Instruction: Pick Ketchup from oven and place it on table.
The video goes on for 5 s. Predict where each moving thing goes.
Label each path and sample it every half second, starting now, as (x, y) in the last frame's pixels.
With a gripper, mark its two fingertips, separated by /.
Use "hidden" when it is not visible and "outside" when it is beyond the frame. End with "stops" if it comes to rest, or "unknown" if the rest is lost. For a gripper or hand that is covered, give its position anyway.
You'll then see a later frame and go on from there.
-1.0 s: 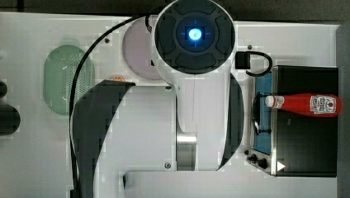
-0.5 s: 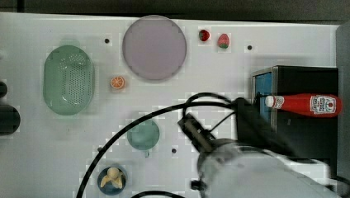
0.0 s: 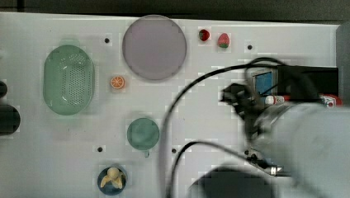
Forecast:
red ketchup bottle: (306, 104) (306, 104) (306, 104) (306, 104) (303, 101) (291, 90) (280, 79) (271, 71) hidden hidden hidden
gripper: (257, 136)/(236, 100) (311, 133)/(303, 100) (333, 131)/(330, 100) (318, 119)/(319, 91) (311, 116)/(311, 94) (314, 113)/(314, 94) (321, 108)/(318, 85) (268, 74)/(257, 46) (193, 84)/(177, 66) (187, 111)/(174, 98) (192, 119)/(181, 106)

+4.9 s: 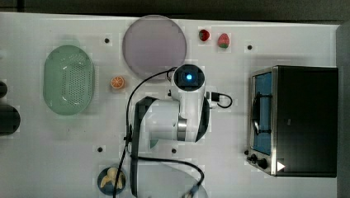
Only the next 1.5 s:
gripper: (192, 116)/(181, 103) (194, 123)/(179, 106) (194, 112)/(177, 93) (234, 73)/(204, 35)

